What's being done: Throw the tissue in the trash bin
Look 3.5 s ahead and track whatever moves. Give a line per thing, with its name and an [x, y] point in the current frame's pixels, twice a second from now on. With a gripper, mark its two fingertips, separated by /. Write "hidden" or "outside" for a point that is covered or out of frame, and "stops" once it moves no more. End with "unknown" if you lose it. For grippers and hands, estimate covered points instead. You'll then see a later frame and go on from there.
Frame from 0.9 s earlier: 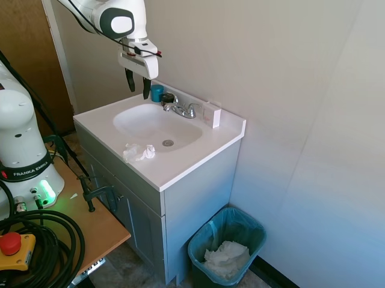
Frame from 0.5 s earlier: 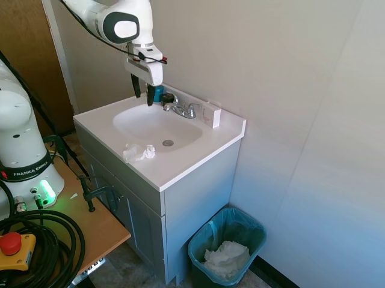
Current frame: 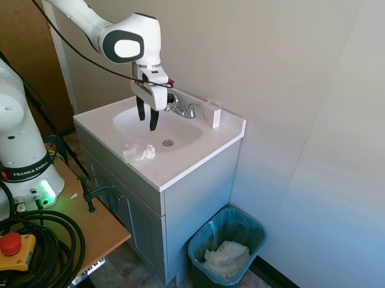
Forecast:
crumpled white tissue: [138, 153] [138, 153] [139, 153] [139, 153] [145, 141] [169, 111] [220, 129] [237, 165]
robot gripper with black fingers: [143, 120]/[152, 130] [142, 142]/[152, 154] [142, 147]/[150, 157] [143, 148]/[149, 156] [153, 137]/[157, 141] [186, 104]/[188, 107] [233, 125]/[234, 128] [248, 163]/[249, 166]

